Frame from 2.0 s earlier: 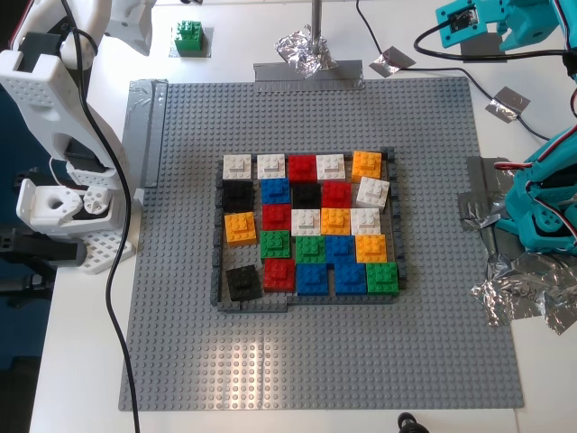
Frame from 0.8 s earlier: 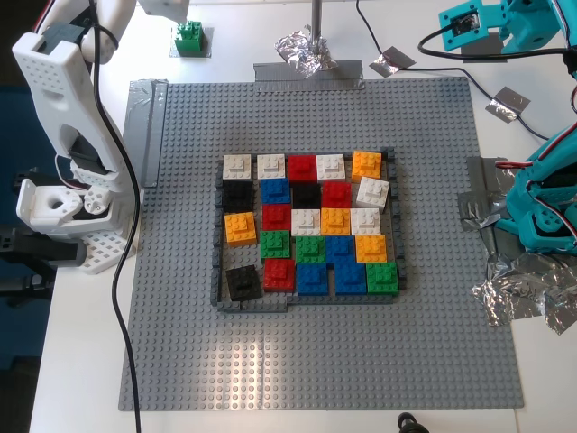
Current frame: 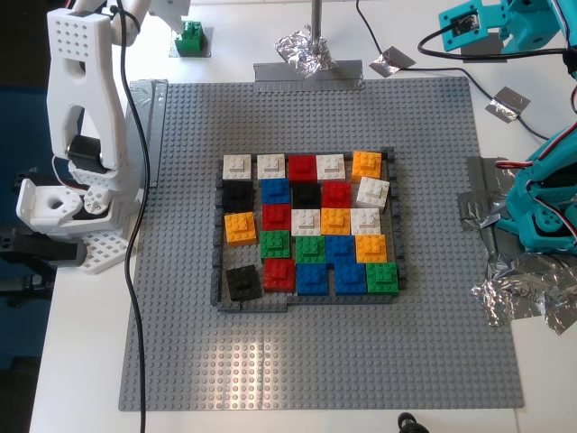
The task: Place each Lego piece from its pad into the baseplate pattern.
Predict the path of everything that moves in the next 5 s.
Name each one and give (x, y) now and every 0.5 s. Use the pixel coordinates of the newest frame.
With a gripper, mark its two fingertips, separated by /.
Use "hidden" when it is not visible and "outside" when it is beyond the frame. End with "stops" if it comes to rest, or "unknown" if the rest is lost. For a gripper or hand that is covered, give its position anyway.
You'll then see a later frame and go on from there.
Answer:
green Lego piece: (188, 37) (188, 37) (188, 37) (188, 37) (188, 36) (183, 27) (194, 111) hidden hidden hidden hidden
left gripper: (180, 34)/(188, 14) (182, 37)/(190, 20) (182, 37)/(190, 20) (185, 38)/(193, 21) (184, 36)/(191, 25) (175, 26)/(183, 15) (185, 110)/(196, 102) (202, 167)/(214, 160) (219, 211)/(233, 207) (233, 246)/(248, 243) (231, 244)/(246, 241)

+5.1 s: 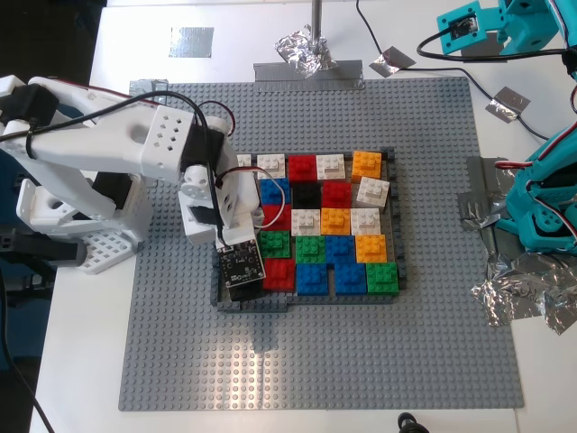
red Lego piece: (302, 168) (302, 168) (302, 168) (302, 168) (302, 168) (302, 168) (305, 168) (311, 167) (316, 167) stops
white Lego piece: (331, 167) (331, 167) (331, 167) (331, 167) (331, 167) (331, 167) (334, 167) (340, 167) (345, 167) stops
left gripper: (231, 244)/(245, 241) (231, 252)/(245, 250) (236, 248)/(251, 245) (235, 226)/(276, 218) (224, 189)/(250, 184) (222, 167)/(231, 164) (230, 166)/(239, 163) (241, 167)/(250, 164) (252, 169)/(261, 165) (248, 163)/(257, 159) (253, 163)/(261, 160)
right gripper: (499, 54)/(497, 46) (499, 54)/(497, 46) (499, 54)/(497, 46) (499, 54)/(497, 46) (499, 54)/(497, 46) (499, 54)/(497, 46) (499, 54)/(497, 46) (499, 54)/(497, 46) (499, 54)/(497, 46) (492, 56)/(488, 43) (489, 57)/(486, 42)

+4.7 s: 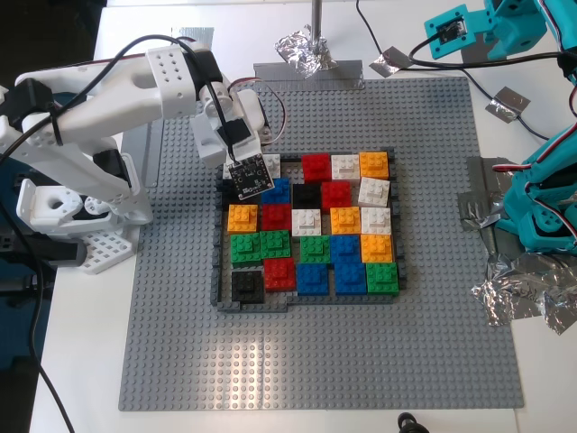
white Lego piece: (237, 167) (237, 167) (237, 167) (237, 167) hidden (265, 165) (265, 165) hidden hidden (251, 166) (251, 166)
white Lego piece: (267, 166) (277, 166) (285, 166) (285, 166) (285, 166) (288, 166) stops
left gripper: (247, 161)/(256, 157) (257, 165)/(265, 161) (259, 164)/(267, 160) (234, 155)/(242, 151) (223, 165)/(231, 161) (234, 168)/(242, 165) (242, 166)/(251, 163) (232, 167)/(240, 163) (225, 180)/(233, 175) (225, 191)/(233, 187) (226, 190)/(235, 186)

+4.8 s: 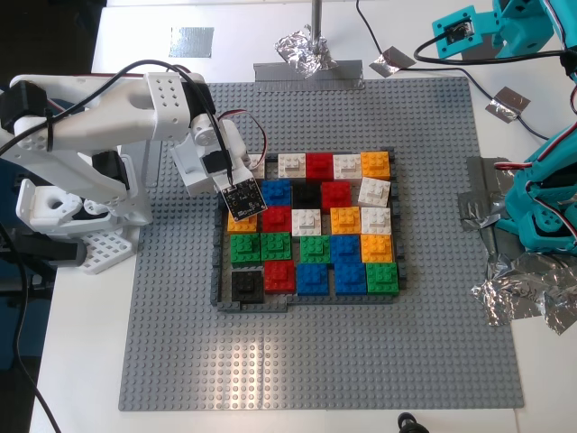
green Lego piece: (245, 248) (245, 249) (245, 250) (245, 251) (245, 251) (245, 251) (245, 251) (249, 251) (256, 250) (262, 250) (263, 250)
blue Lego piece: (275, 191) (281, 190) (287, 189) stops
black Lego piece: (307, 195) (312, 194) (317, 193) stops
red Lego piece: (336, 194) (341, 193) (346, 193) stops
orange Lego piece: (243, 218) (242, 219) (242, 220) (242, 221) (248, 221) (264, 222) stops
red Lego piece: (277, 218) (277, 219) (277, 220) (277, 220) (281, 220) (292, 219) stops
white Lego piece: (307, 222) (307, 222) (307, 222) (307, 222) (311, 221) (322, 219) stops
green Lego piece: (276, 245) (276, 246) (276, 247) (276, 247) (280, 248) (289, 249) stops
red Lego piece: (279, 276) (279, 277) (279, 277) (279, 278) (279, 278) (279, 278) (279, 278) (282, 278) (287, 278) (292, 278) (293, 278)
blue Lego piece: (312, 279) (312, 279) (312, 279) (312, 279) (313, 279) (316, 279) (316, 279) (318, 279) (321, 278) stops
left gripper: (225, 193)/(234, 189) (226, 186)/(235, 182) (227, 180)/(236, 175) (225, 191)/(234, 187) (228, 216)/(237, 213) (241, 223)/(250, 219) (229, 221)/(238, 217) (226, 224)/(235, 220) (232, 232)/(241, 228) (239, 240)/(248, 237) (232, 261)/(241, 258)

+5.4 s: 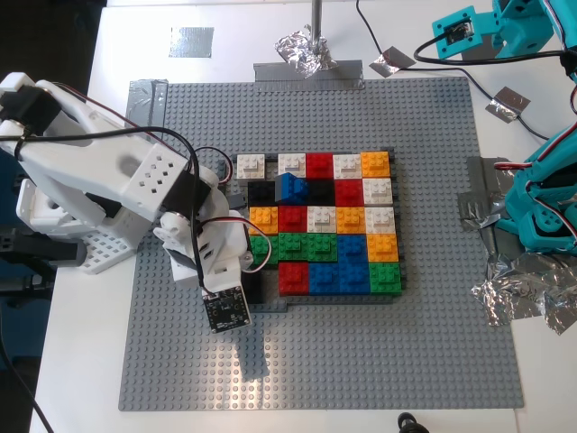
black Lego piece: (247, 286) (254, 286) (261, 287) stops
left gripper: (224, 281)/(233, 278) (228, 266)/(237, 263) (233, 251)/(242, 249) (236, 205)/(245, 202) (218, 150)/(227, 145) (188, 103)/(194, 96) (165, 62)/(170, 54) (171, 49)/(175, 42) (171, 43)/(176, 37) (163, 51)/(168, 44) (159, 55)/(164, 48)

